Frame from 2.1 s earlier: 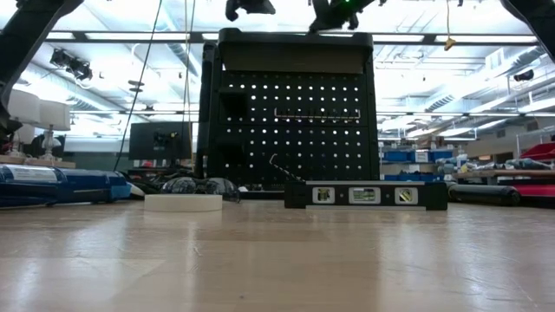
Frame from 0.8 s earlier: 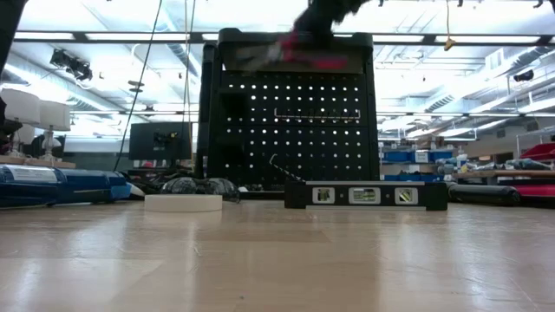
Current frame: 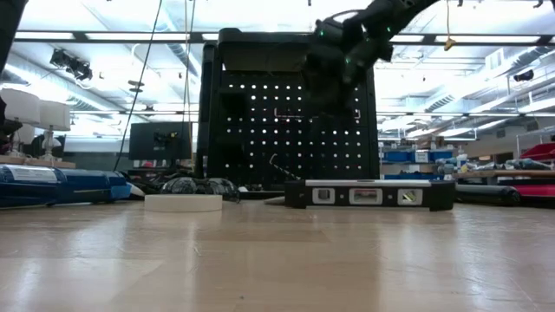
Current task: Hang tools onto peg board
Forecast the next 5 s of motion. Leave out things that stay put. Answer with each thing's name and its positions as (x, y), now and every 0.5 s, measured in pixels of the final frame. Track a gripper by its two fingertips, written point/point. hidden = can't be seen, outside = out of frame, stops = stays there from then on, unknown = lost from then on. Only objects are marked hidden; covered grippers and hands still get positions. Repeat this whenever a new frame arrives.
black and silver spirit level: (369, 195) (374, 206) stops
robot's left gripper: outside outside outside outside stops
robot's right gripper: (305, 119)/(311, 134) outside outside (329, 47)/(336, 50) (335, 34)/(343, 40) (339, 44)/(347, 52) (337, 50)/(343, 58) (328, 34)/(332, 43) (321, 44)/(327, 48) (321, 49)/(327, 54) (306, 30)/(310, 35)

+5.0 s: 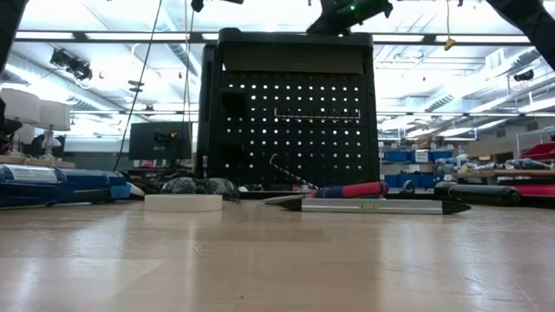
robot's left gripper: (243, 1)/(244, 0) (244, 0)/outside outside outside outside outside outside outside outside outside outside
robot's right gripper: (306, 30)/(310, 35) (321, 52)/(328, 55) (308, 45)/(313, 51) (304, 12)/(307, 20) (309, 33)/(312, 42) (309, 16)/(308, 28) (304, 18)/(305, 27) (303, 24)/(303, 34) (302, 31)/(302, 36) outside outside

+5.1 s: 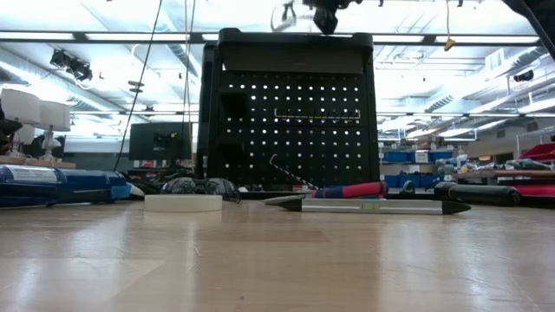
black-framed clear safety glasses: (296, 12) (287, 66) (269, 127) (318, 191) (361, 213) (369, 216) stops
robot's left gripper: outside outside (185, 22)/(186, 21) (151, 62)/(152, 61) (157, 64)/(158, 63) (147, 55)/(147, 54) (137, 60)/(137, 60) (142, 99)/(142, 99) (143, 125)/(143, 124) (147, 119)/(147, 118) (157, 101)/(157, 100)
robot's right gripper: outside (301, 39)/(299, 43) (280, 116)/(279, 121) (280, 96)/(279, 117) (289, 21)/(290, 38) (343, 44)/(343, 48) (392, 66)/(392, 67) (414, 81)/(414, 81) (442, 119)/(441, 123) (441, 119)/(440, 123) (446, 129)/(445, 132)

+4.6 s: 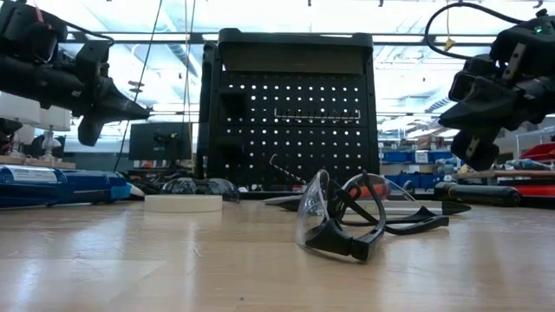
robot's left gripper: (149, 116)/(149, 115) (157, 101)/(157, 100) stops
robot's right gripper: (441, 118)/(440, 122) (447, 131)/(446, 135) (450, 117)/(449, 121) (454, 70)/(452, 74) (458, 52)/(455, 56) stops

